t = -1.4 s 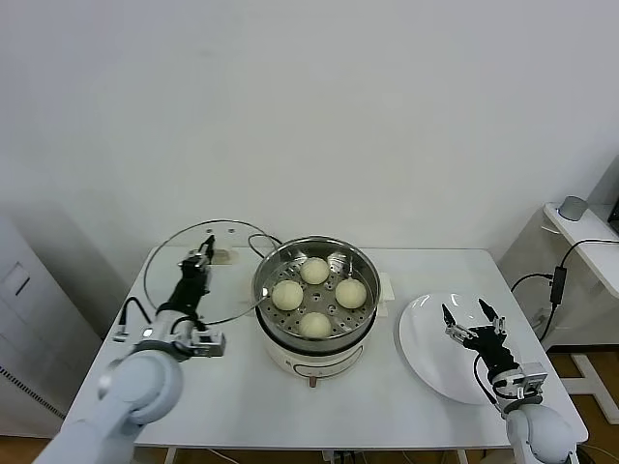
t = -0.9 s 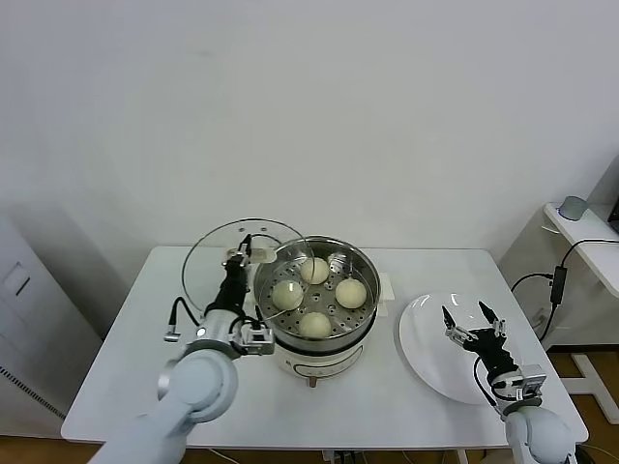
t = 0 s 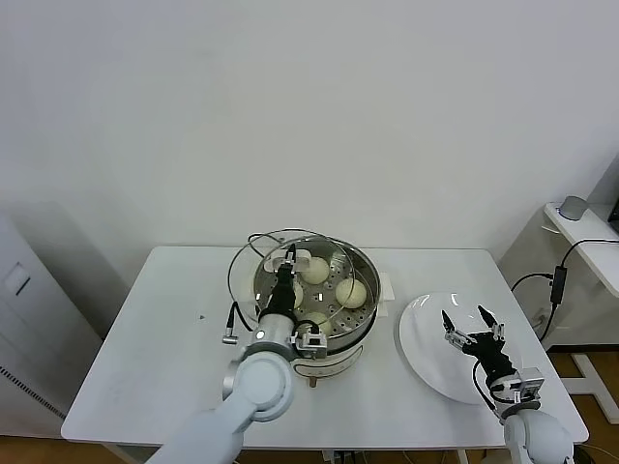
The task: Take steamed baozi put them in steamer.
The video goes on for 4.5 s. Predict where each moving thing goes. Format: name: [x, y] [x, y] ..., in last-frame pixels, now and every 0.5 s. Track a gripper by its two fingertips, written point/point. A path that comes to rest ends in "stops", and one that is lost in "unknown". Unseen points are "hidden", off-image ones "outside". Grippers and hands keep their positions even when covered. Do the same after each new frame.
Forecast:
glass steamer lid: [291, 281] [306, 283] [314, 286] stops
robot's left gripper: [291, 245]/[291, 246] [307, 246]/[307, 248] [317, 251]/[317, 253] [319, 254]/[319, 256] [313, 252]/[314, 267] [306, 242]/[331, 276] [221, 241]/[259, 255] [160, 287]/[196, 290] [162, 308]/[197, 309] [167, 312]/[201, 313]
robot's right gripper: [478, 308]/[444, 310] [477, 311]/[443, 313] [479, 312]/[444, 315] [480, 314]/[445, 317] [482, 315]/[447, 318] [478, 313]/[444, 316] [487, 310]/[452, 311] [495, 311]/[459, 311] [495, 316]/[459, 317] [493, 318]/[457, 318]

